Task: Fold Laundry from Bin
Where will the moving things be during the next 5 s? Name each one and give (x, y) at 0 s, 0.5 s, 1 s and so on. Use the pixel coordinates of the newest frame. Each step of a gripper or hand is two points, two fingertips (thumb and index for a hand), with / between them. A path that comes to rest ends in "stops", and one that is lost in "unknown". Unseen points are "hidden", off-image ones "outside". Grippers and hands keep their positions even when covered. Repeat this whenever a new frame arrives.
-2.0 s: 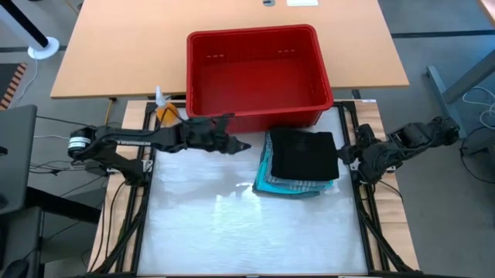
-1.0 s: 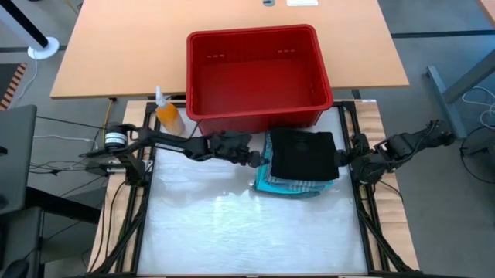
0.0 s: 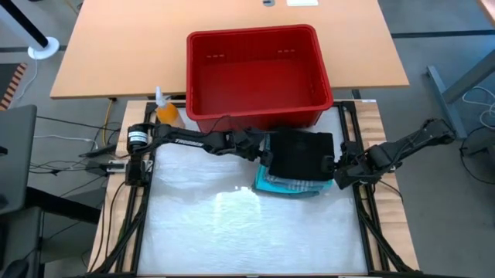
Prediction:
stack of folded clothes: (296, 161) (293, 161) (287, 160) (286, 161) (284, 161) (283, 163) (283, 165) (282, 166) (282, 166) stops
robot's left gripper: (263, 153)/(273, 158) (258, 156)/(269, 160) (253, 155)/(264, 161) (255, 167)/(265, 172) (263, 171)/(265, 172) (268, 166)/(270, 167) (266, 167)/(268, 168) (264, 166)/(265, 167) (263, 167)/(265, 168) (262, 169)/(264, 170) (262, 173)/(264, 174)
robot's right gripper: (322, 163)/(335, 164) (316, 169)/(329, 171) (306, 174)/(319, 177) (299, 177)/(311, 177) (295, 175)/(300, 175) (294, 166)/(298, 166) (300, 169)/(304, 169) (300, 173)/(315, 171) (304, 176)/(319, 176) (303, 177)/(315, 180) (293, 173)/(305, 174)

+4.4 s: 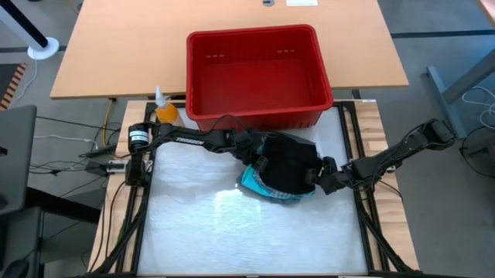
stack of folded clothes: (282, 166) (279, 166) (274, 164) (275, 154) (277, 144) (272, 97) (254, 61) (254, 75) (257, 80) (257, 86) (257, 87)
hand on the left: outside outside outside outside outside outside outside (231, 263)/(214, 254) (232, 265)/(212, 256) (224, 263)/(201, 259) outside
hand on the right: outside outside outside outside outside outside outside (283, 258)/(301, 253) (284, 263)/(306, 256) (295, 266)/(319, 259) outside
robot's left gripper: (262, 168)/(264, 169) (262, 172)/(264, 173) (259, 173)/(261, 174) (263, 165)/(264, 167) (265, 150)/(267, 151) (257, 104)/(258, 105) (244, 72)/(246, 72) (245, 82)/(247, 82) (236, 87)/(243, 85) (228, 78)/(236, 76) (233, 63)/(240, 64)
robot's right gripper: (303, 178)/(316, 180) (296, 174)/(307, 176) (286, 171)/(292, 172) (285, 165)/(288, 165) (287, 146)/(290, 145) (279, 100)/(283, 99) (263, 66)/(268, 65) (263, 77)/(268, 77) (268, 82)/(279, 81) (275, 80)/(289, 78) (280, 69)/(293, 65)

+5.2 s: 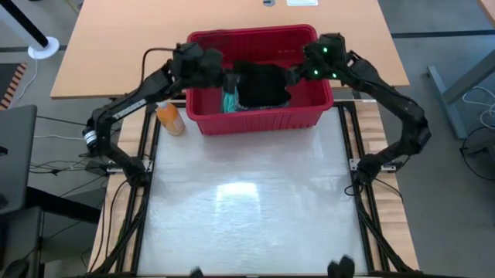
robot's left gripper: (240, 74)/(246, 79) (225, 115)/(231, 125) (218, 137)/(220, 148) (215, 142)/(216, 151) (202, 140)/(203, 146) (197, 140)/(197, 146) (196, 141)/(196, 147) (197, 146)/(198, 154) (197, 147)/(199, 156) (197, 153)/(199, 161) (197, 153)/(199, 161)
robot's right gripper: (277, 75)/(289, 69) (279, 123)/(289, 110) (279, 159)/(283, 146) (289, 154)/(289, 151) (302, 151)/(302, 151) (308, 153)/(308, 153) (310, 158)/(310, 158) stops

